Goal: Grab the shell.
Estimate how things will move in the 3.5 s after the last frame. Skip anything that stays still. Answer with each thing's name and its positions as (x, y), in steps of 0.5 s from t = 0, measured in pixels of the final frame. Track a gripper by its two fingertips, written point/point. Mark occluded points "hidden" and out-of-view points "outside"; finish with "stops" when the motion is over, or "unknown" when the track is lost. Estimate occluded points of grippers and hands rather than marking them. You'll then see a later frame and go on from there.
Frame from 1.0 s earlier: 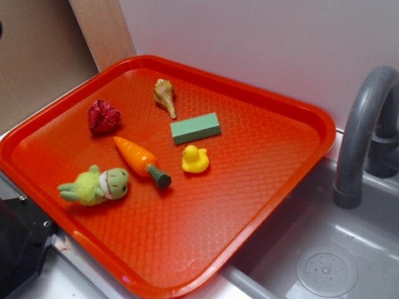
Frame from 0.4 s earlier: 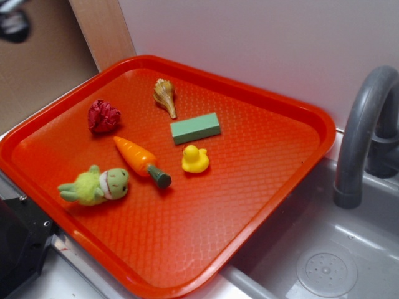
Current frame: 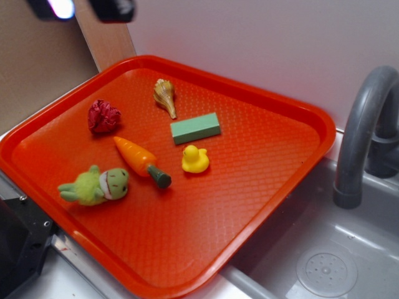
tan spiral seashell: (165, 96) (165, 96) (165, 96) (172, 94) (170, 93) (160, 86) (126, 60) (95, 36)
robot's right gripper: (68, 15)/(113, 16) (137, 26)/(186, 21) (153, 64)/(198, 60) (161, 86)/(201, 83) (158, 94)/(192, 92) (158, 81)/(188, 87) (140, 54)/(166, 68) (102, 12)/(123, 25)

